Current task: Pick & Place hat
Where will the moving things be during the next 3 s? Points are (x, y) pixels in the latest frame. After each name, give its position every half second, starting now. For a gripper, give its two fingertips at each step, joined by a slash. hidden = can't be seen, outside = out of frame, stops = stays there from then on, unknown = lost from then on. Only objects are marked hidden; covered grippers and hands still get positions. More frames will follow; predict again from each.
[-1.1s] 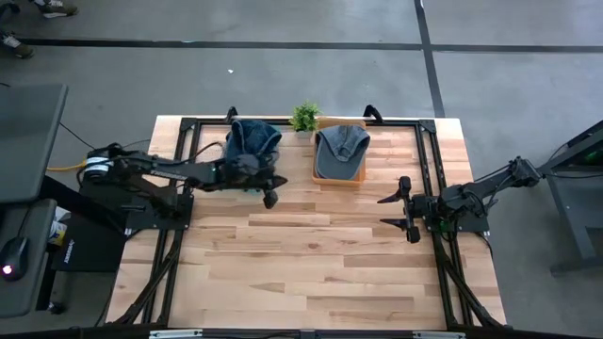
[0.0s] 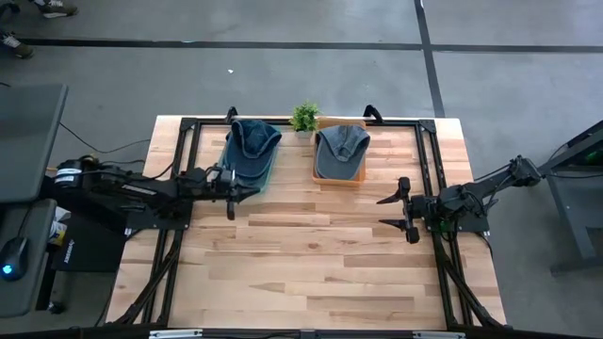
robot's left gripper: (259, 190)/(259, 190) (253, 199)/(253, 199) (241, 202)/(241, 202) (239, 191)/(239, 191) (239, 187)/(239, 187) stops

